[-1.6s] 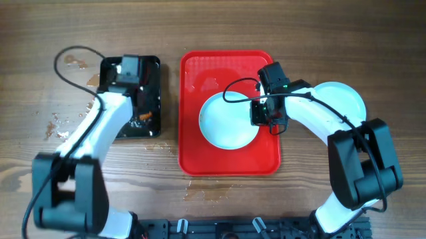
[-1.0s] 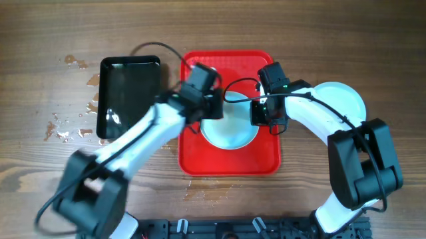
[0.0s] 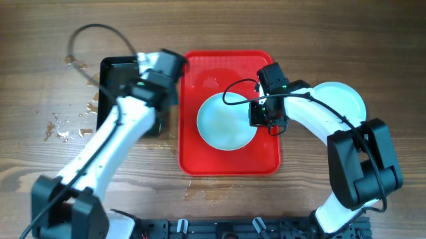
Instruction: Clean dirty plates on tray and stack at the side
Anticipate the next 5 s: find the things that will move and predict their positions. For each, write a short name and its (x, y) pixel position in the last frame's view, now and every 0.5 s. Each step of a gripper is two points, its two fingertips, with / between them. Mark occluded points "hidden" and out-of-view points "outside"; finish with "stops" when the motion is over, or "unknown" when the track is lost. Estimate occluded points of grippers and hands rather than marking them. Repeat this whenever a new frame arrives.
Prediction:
light blue plate: (227, 121) (232, 109) (234, 105) (232, 117) (228, 123) (234, 112) (252, 93) (256, 89) (256, 86) (254, 87) (277, 116)
green and orange sponge: (162, 100) (146, 112) (137, 120) stops
left gripper: (156, 97)/(167, 101) (141, 109)/(152, 109) (132, 116)/(143, 114) stops
right gripper: (250, 117)/(254, 118) (249, 112)/(254, 111) (250, 110)/(255, 109) (252, 114)/(257, 114) (249, 117)/(254, 117) (254, 113)/(259, 114) (268, 103)/(273, 103) (266, 97)/(272, 95) (266, 95)/(272, 93) (264, 95)/(271, 93) (299, 112)/(304, 114)

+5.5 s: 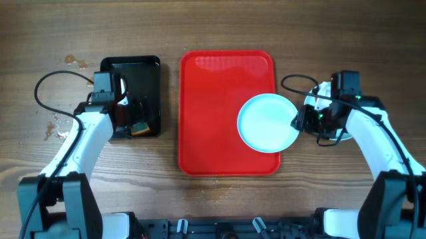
light blue plate: (268, 123) (268, 121) (259, 106) (254, 95) (296, 105) (335, 111) stops
left gripper: (132, 116)/(143, 114) (132, 116)/(143, 114) (132, 116)/(143, 114) (132, 116)/(143, 114) (132, 116)/(144, 114) (131, 116)/(146, 114) (130, 116)/(147, 114) (129, 116)/(148, 114) (126, 116)/(150, 114) (116, 116)/(145, 117) (102, 125)/(141, 122)
right gripper: (292, 123)/(296, 124) (294, 125)/(298, 125) (277, 113)/(282, 112) (266, 104)/(273, 102) (314, 114)/(319, 116) (326, 124)/(341, 124) (284, 135)/(316, 125) (278, 142)/(313, 119) (301, 121)/(336, 119) stops

